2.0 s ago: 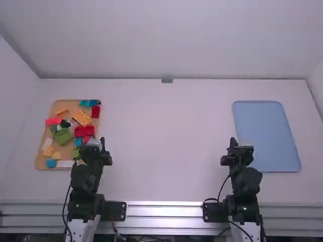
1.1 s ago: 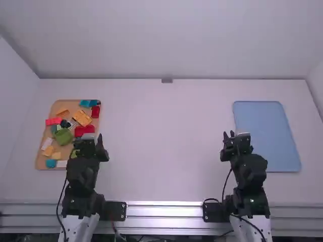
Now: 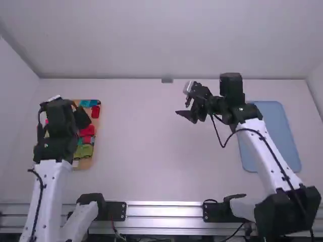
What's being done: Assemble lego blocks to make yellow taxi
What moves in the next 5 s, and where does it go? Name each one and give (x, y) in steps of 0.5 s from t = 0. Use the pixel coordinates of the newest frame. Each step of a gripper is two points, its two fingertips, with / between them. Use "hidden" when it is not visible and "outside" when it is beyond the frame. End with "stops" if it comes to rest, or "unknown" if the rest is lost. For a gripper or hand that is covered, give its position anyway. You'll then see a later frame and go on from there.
yellow wheeled car base: hidden (82, 118) (82, 118) (82, 118) (82, 118) (82, 118) (83, 118) (83, 118) (85, 111) (106, 117) (139, 132)
robot's left gripper: (59, 122)/(79, 111) (53, 111)/(73, 96) (65, 109)/(81, 95) (74, 118)/(89, 103) (76, 122)/(89, 110) (79, 123)/(91, 112) (77, 125)/(88, 114) (81, 124)/(89, 117) (78, 119)/(87, 112) (112, 113)/(124, 113) (154, 132)/(158, 143)
robot's right gripper: (176, 111)/(183, 92) (164, 111)/(166, 87) (162, 105)/(166, 83) (163, 104)/(168, 83) (165, 104)/(171, 82) (166, 105)/(172, 85) (167, 105)/(172, 84) (166, 105)/(172, 84) (166, 102)/(172, 81) (165, 102)/(173, 82) (170, 103)/(177, 84)

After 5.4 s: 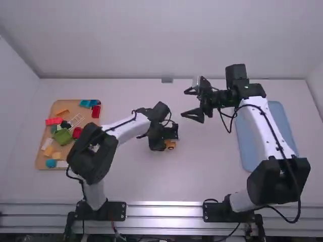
robot's left gripper: (161, 139)/(162, 150) (164, 139)/(164, 150) (160, 135)/(160, 154) (138, 108)/(153, 122) (69, 117)/(95, 107) (40, 142)/(59, 121) (51, 129)/(72, 113) (22, 143)/(40, 123) (33, 154)/(48, 137) (48, 163)/(55, 149) (48, 162)/(54, 148)
robot's right gripper: (182, 114)/(184, 93) (182, 115)/(184, 92) (182, 114)/(183, 91) (177, 114)/(178, 91) (175, 114)/(176, 90) (175, 113)/(176, 89) (175, 113)/(176, 89) (175, 113)/(176, 89) (173, 113)/(174, 89) stops

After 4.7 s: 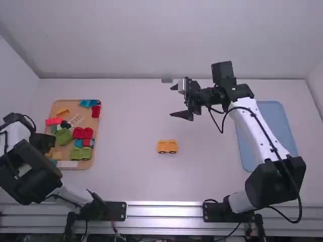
small yellow brick: (57, 155) (57, 155) hidden hidden hidden hidden (96, 134) (129, 133) (141, 144) stops
robot's left gripper: (47, 162)/(53, 148) (52, 163)/(58, 151) (55, 161)/(60, 151) (54, 158)/(58, 149) (57, 156)/(60, 151) (59, 153)/(62, 147) (96, 138)/(98, 133) (127, 136)/(128, 130) (143, 146)/(143, 141) (143, 153)/(146, 135) (134, 136)/(142, 118)

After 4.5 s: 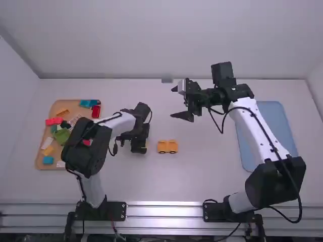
small yellow brick: (142, 145) (142, 145) (142, 145) (142, 145) (142, 145) (142, 145) (143, 145) (143, 146) (146, 142) (153, 139) (160, 138)
robot's left gripper: (143, 153)/(146, 135) (134, 136)/(142, 118) (115, 96)/(135, 103) (134, 109)/(131, 129) (142, 122)/(138, 142) (143, 134)/(143, 153) (144, 141)/(144, 152) (144, 143)/(144, 149) (146, 141)/(145, 146) (155, 138)/(154, 144) (161, 136)/(160, 142)
robot's right gripper: (172, 115)/(172, 91) (172, 115)/(172, 91) (172, 114)/(172, 90) (171, 115)/(171, 91) (165, 118)/(164, 93) (163, 120)/(161, 95) (159, 123)/(156, 98) (159, 126)/(157, 101) (173, 136)/(170, 113) (174, 146)/(176, 125) (173, 152)/(176, 134)

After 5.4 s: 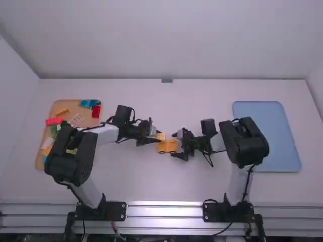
small yellow brick: (160, 137) (164, 140) (163, 141) stops
robot's left gripper: (162, 134)/(161, 140) (164, 138)/(164, 144) (163, 139)/(163, 145) stops

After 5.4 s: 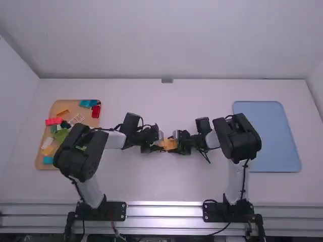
robot's left gripper: (162, 138)/(163, 148) (160, 140)/(161, 146) (161, 142)/(161, 142) (163, 143)/(163, 143) (165, 140)/(165, 140) (168, 144)/(168, 144) (166, 145)/(166, 145) (163, 145)/(163, 145) (163, 144)/(163, 144) (159, 126)/(159, 126) (147, 112)/(158, 128)
robot's right gripper: (168, 150)/(168, 139) (168, 150)/(168, 139) (168, 150)/(168, 139) (169, 149)/(169, 139) (168, 150)/(168, 139) (168, 150)/(168, 139) (168, 151)/(168, 140) (167, 151)/(167, 140) (167, 151)/(167, 140) (168, 148)/(168, 137) (168, 150)/(169, 132)

